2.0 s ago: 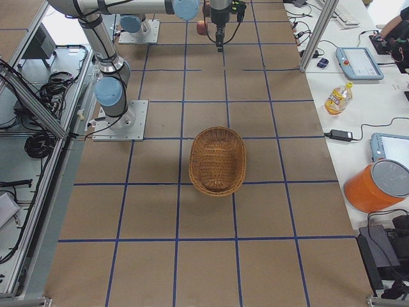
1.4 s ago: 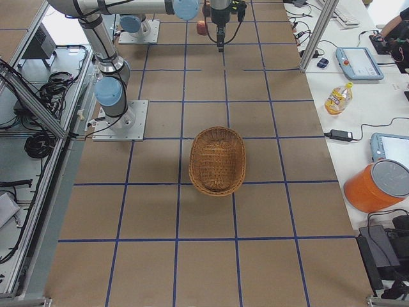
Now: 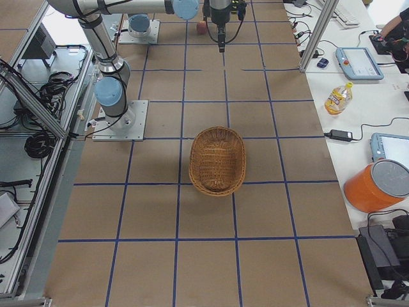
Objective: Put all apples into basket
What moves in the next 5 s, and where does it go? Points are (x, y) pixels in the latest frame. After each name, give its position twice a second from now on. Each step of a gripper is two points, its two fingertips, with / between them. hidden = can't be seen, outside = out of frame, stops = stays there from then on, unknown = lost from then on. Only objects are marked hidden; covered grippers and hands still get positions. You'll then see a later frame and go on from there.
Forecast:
red apple: (202, 28) (202, 28) (202, 28) (202, 27) (205, 26) (208, 26) (215, 40) (224, 55) (225, 60) (226, 65) (226, 65)
robot's left gripper: (205, 14)/(205, 20) (204, 19)/(204, 26) (203, 21)/(203, 27) (204, 20)/(204, 26) (201, 24)/(201, 31) (207, 23)/(207, 29) (218, 35)/(218, 41) (223, 52)/(224, 58) (225, 59)/(226, 67) (230, 38)/(232, 46) (224, 3)/(224, 12)
robot's right gripper: (222, 39)/(222, 52) (222, 39)/(222, 52) (222, 39)/(222, 52) (222, 39)/(222, 52) (222, 38)/(222, 52) (222, 39)/(222, 52) (222, 39)/(222, 52) (221, 39)/(222, 53) (219, 42)/(219, 55) (218, 46)/(219, 59) (223, 46)/(224, 58)

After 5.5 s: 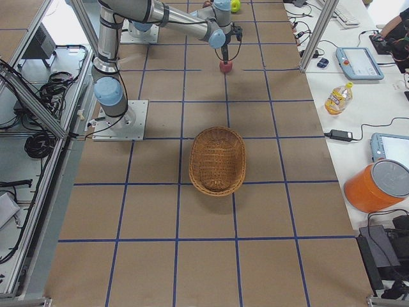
red apple: (226, 65) (226, 65) (226, 65) (227, 79) (228, 96) (227, 119) (226, 143) (225, 167) (224, 174) stops
dark purple apple: (207, 9) (207, 9) (207, 9) (211, 9) (216, 10) (221, 19) (224, 38) (227, 57) (228, 64) (228, 65) hidden
robot's left gripper: outside/(212, 2) outside/(208, 2) (207, 4)/(207, 9) (209, 7)/(208, 12) (213, 5)/(212, 10) (225, 18)/(226, 25) (232, 43)/(234, 49) (231, 56)/(233, 63) (232, 51)/(235, 58) (236, 16)/(238, 21) outside
robot's right gripper: (223, 53)/(225, 64) (225, 57)/(227, 67) (225, 61)/(227, 71) (231, 60)/(232, 68) (234, 79)/(236, 89) (223, 123)/(226, 136) (221, 164)/(222, 179) (223, 167)/(226, 185) (219, 143)/(222, 162) (223, 100)/(228, 117) (224, 71)/(226, 85)

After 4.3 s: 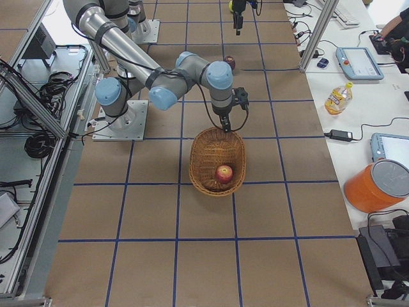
dark purple apple: (228, 65) hidden hidden (228, 65) (228, 65) (232, 68) (236, 73) (240, 77) (234, 106) (225, 138) (222, 156)
green apple: (235, 6) (235, 6) (235, 6) (235, 6) (235, 6) (234, 8) (233, 10) (232, 13) (231, 32) (230, 51) (229, 62)
robot's left gripper: (236, 28)/(238, 34) outside/(234, 2) outside outside/(232, 2) (233, 4)/(232, 7) (233, 7)/(233, 9) (233, 5)/(233, 6) (229, 10)/(231, 12) (228, 33)/(232, 38) (226, 52)/(230, 58) (226, 60)/(230, 66)
robot's right gripper: (221, 113)/(226, 130) (224, 78)/(226, 94) (227, 56)/(227, 69) (230, 50)/(229, 60) (229, 54)/(228, 64) (231, 61)/(230, 71) (234, 62)/(234, 70) (244, 70)/(243, 79) (238, 103)/(238, 115) (226, 138)/(226, 152) (226, 151)/(228, 165)

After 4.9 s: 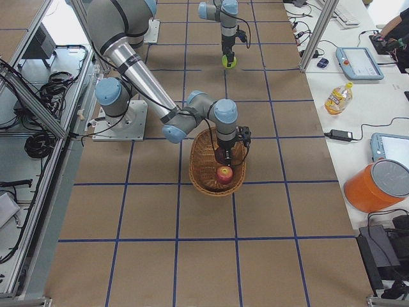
green apple: (229, 61) (228, 64) hidden hidden hidden (228, 65) (228, 65) (232, 65) (235, 76) (234, 100) (224, 126)
robot's left gripper: (226, 59)/(229, 66) (232, 51)/(236, 58) (233, 28)/(236, 35) outside/(221, 7) outside outside stops
robot's right gripper: (226, 151)/(228, 164) (225, 146)/(227, 163) (223, 113)/(226, 129) (226, 73)/(227, 86) (232, 52)/(232, 63) (229, 55)/(229, 66) (228, 61)/(228, 71) (229, 62)/(229, 71) (238, 68)/(238, 77) (235, 102)/(235, 113) (222, 130)/(222, 142)

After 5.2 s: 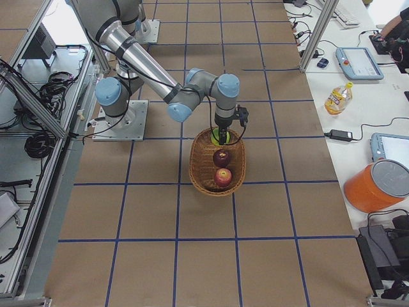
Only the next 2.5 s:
green apple: (220, 136) (220, 142) (220, 145) stops
robot's right gripper: (221, 133)/(221, 145) (221, 130)/(222, 143) (222, 96)/(224, 111) (223, 51)/(221, 65) (221, 35)/(219, 47) (221, 34)/(219, 47)

